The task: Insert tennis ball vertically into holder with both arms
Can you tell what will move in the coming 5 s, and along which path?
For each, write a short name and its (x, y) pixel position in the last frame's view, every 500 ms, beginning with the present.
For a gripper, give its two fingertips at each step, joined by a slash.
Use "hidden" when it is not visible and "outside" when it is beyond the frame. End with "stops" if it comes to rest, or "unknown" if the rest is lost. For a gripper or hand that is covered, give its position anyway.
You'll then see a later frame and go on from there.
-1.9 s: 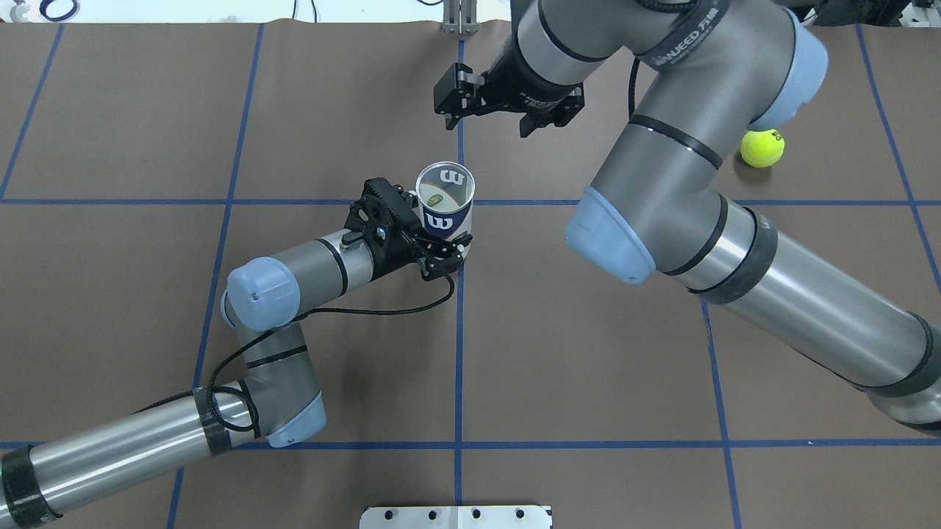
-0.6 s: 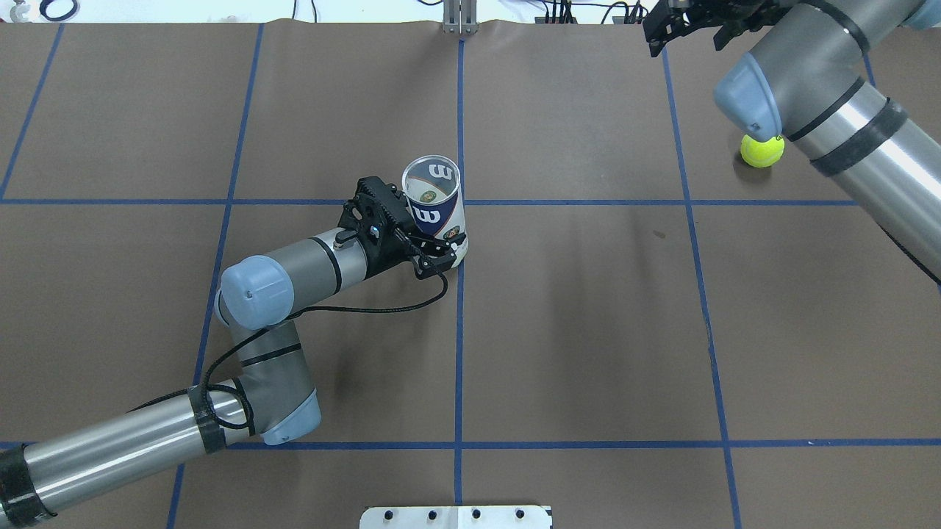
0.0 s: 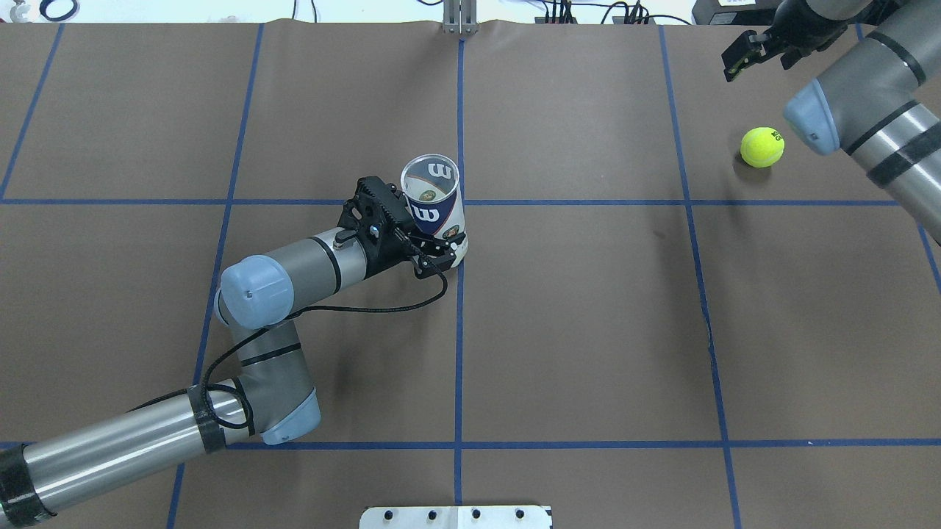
yellow tennis ball: (762, 147) (762, 147) (762, 147) (762, 147) (762, 147) (762, 147) (763, 143) (769, 117) (772, 84) (762, 59) (713, 50)
robot's right gripper: (728, 77)/(780, 65) (752, 108)/(801, 94) (754, 122)/(802, 110) (744, 140)/(791, 127) (740, 155)/(786, 142) (740, 160)/(786, 146) (744, 159)/(777, 149) (750, 129)/(784, 121) (754, 94)/(788, 90) (742, 69)/(777, 66) (698, 46)/(734, 47)

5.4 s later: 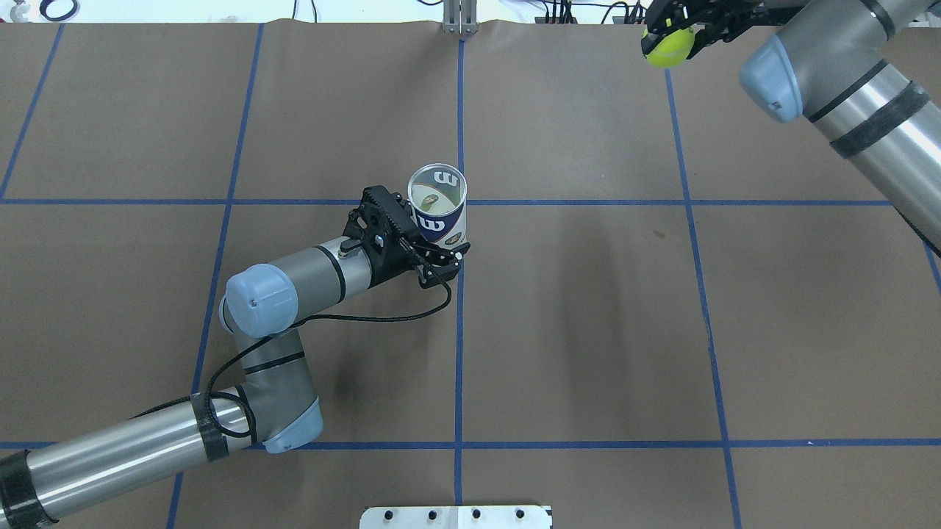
yellow tennis ball: (669, 44) (597, 57) (524, 90) (474, 127) (453, 148) (447, 157) (444, 162) stops
robot's right gripper: (645, 50)/(682, 54) (567, 58)/(607, 68) (497, 91)/(541, 98) (444, 135)/(491, 137) (423, 158)/(470, 159) (421, 164)/(468, 165) (418, 169)/(465, 169) stops

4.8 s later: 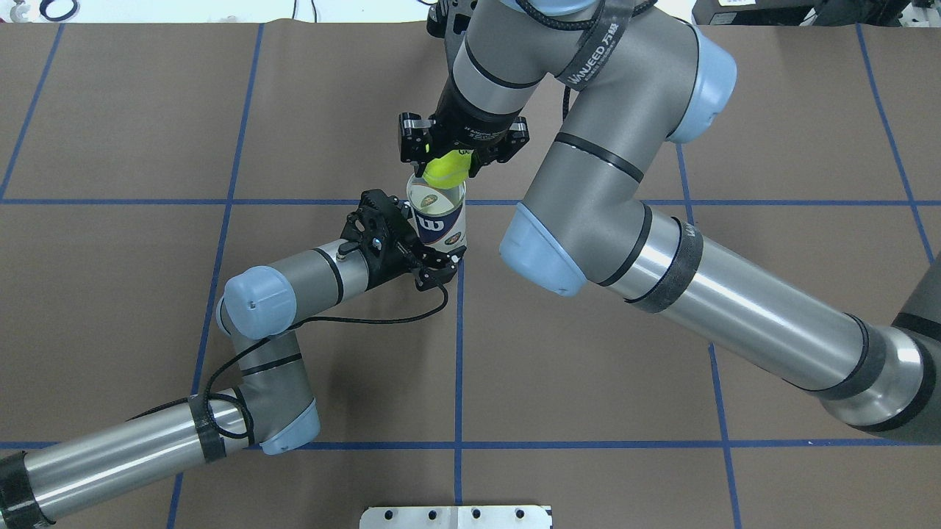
yellow tennis ball: (445, 166) (443, 173) (439, 186) (437, 199) (436, 207) (429, 208) (430, 212) stops
robot's left gripper: (429, 207)/(463, 248) (428, 204)/(462, 245) (427, 204)/(461, 244) (426, 203)/(461, 243) (425, 201)/(459, 241) (414, 205)/(448, 245) (404, 211)/(438, 251) (402, 215)/(435, 257) (366, 217)/(398, 261) (281, 162)/(316, 202) (138, 109)/(182, 137)
robot's right gripper: (420, 171)/(467, 171) (417, 178)/(464, 178) (414, 182)/(462, 181) (405, 179)/(472, 177) (404, 178)/(471, 177) (407, 171)/(475, 170) (420, 136)/(491, 140) (426, 127)/(497, 132) (446, 114)/(516, 121) (504, 106)/(571, 114) (587, 72)/(651, 85)

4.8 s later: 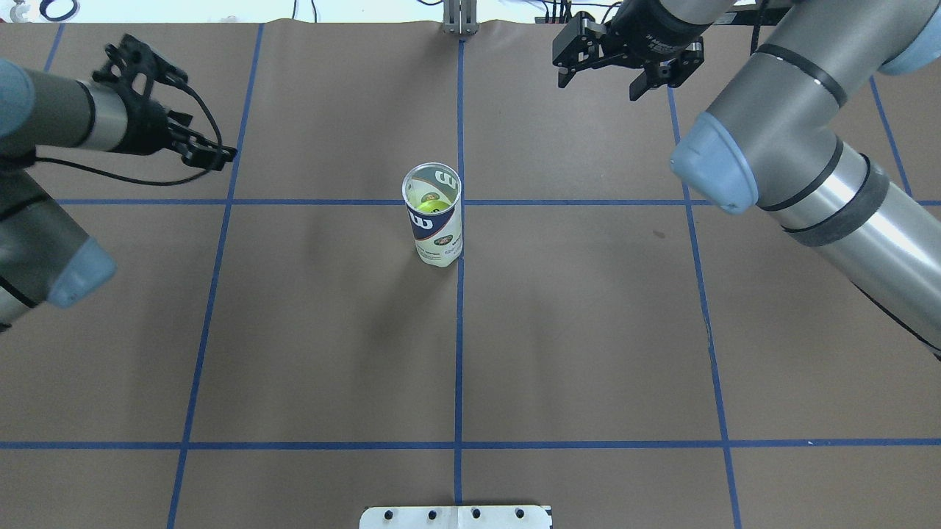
robot's left gripper: (187, 122)/(229, 154) (19, 79)/(73, 98) outside outside outside outside outside outside outside stops
robot's right gripper: (563, 83)/(627, 95) (630, 60)/(694, 75) (697, 60)/(759, 69) (823, 56)/(886, 53) (928, 87)/outside outside outside outside outside outside outside

